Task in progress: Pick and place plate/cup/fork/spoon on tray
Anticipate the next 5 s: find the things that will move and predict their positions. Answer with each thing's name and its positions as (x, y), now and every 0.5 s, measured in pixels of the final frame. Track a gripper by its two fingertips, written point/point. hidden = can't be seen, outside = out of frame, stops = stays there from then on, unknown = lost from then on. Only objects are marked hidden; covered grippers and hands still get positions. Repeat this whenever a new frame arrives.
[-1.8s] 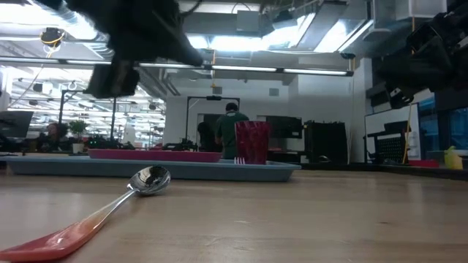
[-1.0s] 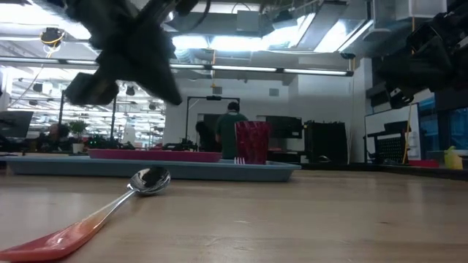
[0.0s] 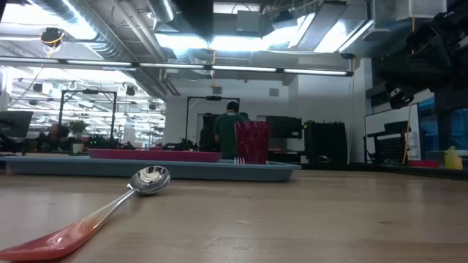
metal spoon with red-orange handle: (97, 218) (97, 218) (97, 218) (97, 218) (97, 218) (97, 218) (97, 218) (97, 218) (97, 218) (103, 203) (113, 177)
robot's left gripper: (207, 40)/(207, 40) (202, 123)/(202, 123) (204, 123)/(206, 123) (195, 124)/(199, 124) (202, 122)/(205, 121) (202, 119)/(204, 119) (178, 123)/(194, 121) (127, 161)/(165, 160) (107, 199)/(144, 201) (118, 201)/(151, 204) (137, 202)/(143, 202)

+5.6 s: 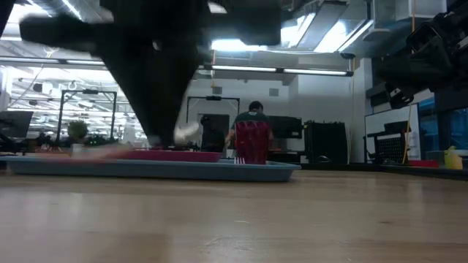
metal spoon with red-orange handle: (126, 147) (145, 76) (118, 99) (70, 121) (71, 145) (74, 151) hidden hidden hidden hidden hidden
robot's left gripper: (154, 146)/(155, 146) (159, 81)/(159, 81) (123, 101)/(123, 101) (83, 118)/(83, 118) (79, 143)/(79, 143) (77, 154)/(78, 154) (77, 158)/(79, 158) (77, 158)/(80, 158) (76, 158)/(84, 158) (83, 143)/(88, 143) (90, 133)/(94, 133)

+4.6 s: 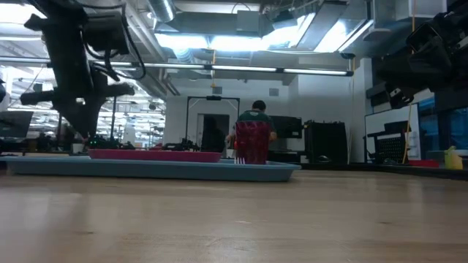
robot's left gripper: (88, 136)/(93, 136) (98, 130)/(101, 129) (143, 62)/(143, 62) (114, 54)/(114, 54) (106, 49)/(105, 49) (123, 71)/(122, 70) stops
robot's right gripper: (381, 71)/(377, 75) (381, 71)/(377, 75) (381, 71)/(377, 75) (381, 71)/(377, 75) (382, 70)/(377, 75) (381, 70)/(377, 75) (381, 71)/(377, 75) (382, 67)/(377, 71) (379, 61)/(374, 66) stops

